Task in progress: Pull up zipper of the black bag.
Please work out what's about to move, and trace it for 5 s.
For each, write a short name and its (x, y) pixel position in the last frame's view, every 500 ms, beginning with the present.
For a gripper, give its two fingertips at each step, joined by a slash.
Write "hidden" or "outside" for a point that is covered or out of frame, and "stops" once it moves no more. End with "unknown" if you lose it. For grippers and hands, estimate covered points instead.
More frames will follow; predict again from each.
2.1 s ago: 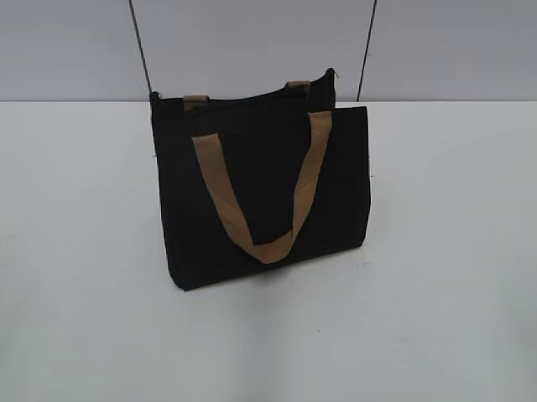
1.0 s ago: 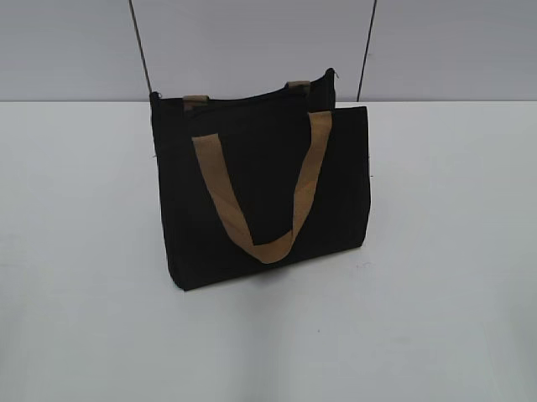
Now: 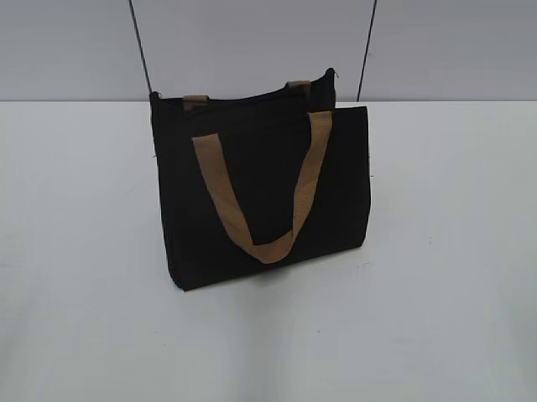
metal zipper pull with ring: hidden hidden hidden hidden hidden hidden hidden hidden (140, 102) (168, 117) (172, 116)
robot's left gripper: outside outside outside (24, 145)/(48, 165) (112, 194)/(124, 224) (159, 184)/(168, 211) (182, 191)/(189, 214) (171, 175)/(173, 179) (126, 117)/(129, 122) (109, 71)/(112, 78) (108, 64)/(112, 71)
robot's right gripper: outside outside outside outside outside outside outside outside outside outside (218, 66)/(239, 34)

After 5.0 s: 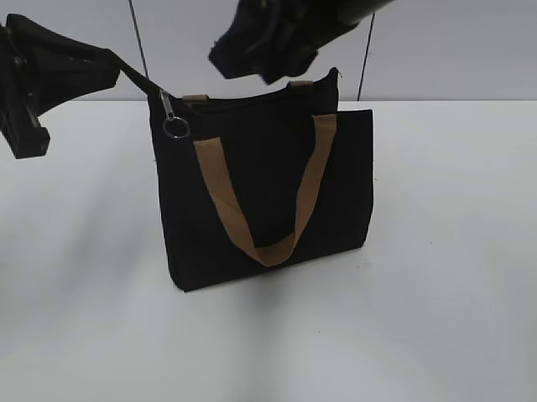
metal zipper pull with ring: (172, 116) (171, 116) (170, 114) (170, 108) (169, 108) (171, 108) (176, 109) (181, 110) (228, 104) (276, 97) (324, 91)
robot's left gripper: (108, 64)/(112, 71) (107, 64)/(111, 70) (109, 66)/(113, 73) (110, 56)/(114, 62) (110, 56)/(114, 62) (107, 60)/(111, 66) (97, 118)/(100, 123) (79, 148)/(82, 154) (64, 161)/(67, 167) stops
robot's right gripper: (218, 66)/(239, 34) (182, 132)/(203, 108) (179, 137)/(200, 113) (167, 133)/(187, 110) (174, 120)/(179, 114) (176, 117)/(176, 117) (194, 111)/(194, 111) (194, 113)/(194, 113) (207, 115)/(207, 115) (261, 97)/(261, 97) (348, 82)/(348, 82)

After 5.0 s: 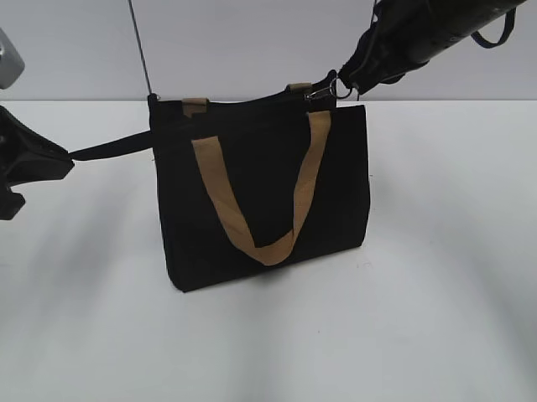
metal zipper pull with ring: (328, 90) (319, 97) (311, 101) stops
robot's left gripper: (65, 161)/(67, 166) (67, 148)/(76, 161) (42, 112)/(82, 136) outside/(24, 177) outside outside outside stops
robot's right gripper: (350, 82)/(350, 82) (357, 75)/(368, 64) (378, 72)/(401, 54) (533, 139)/outside outside outside outside outside stops

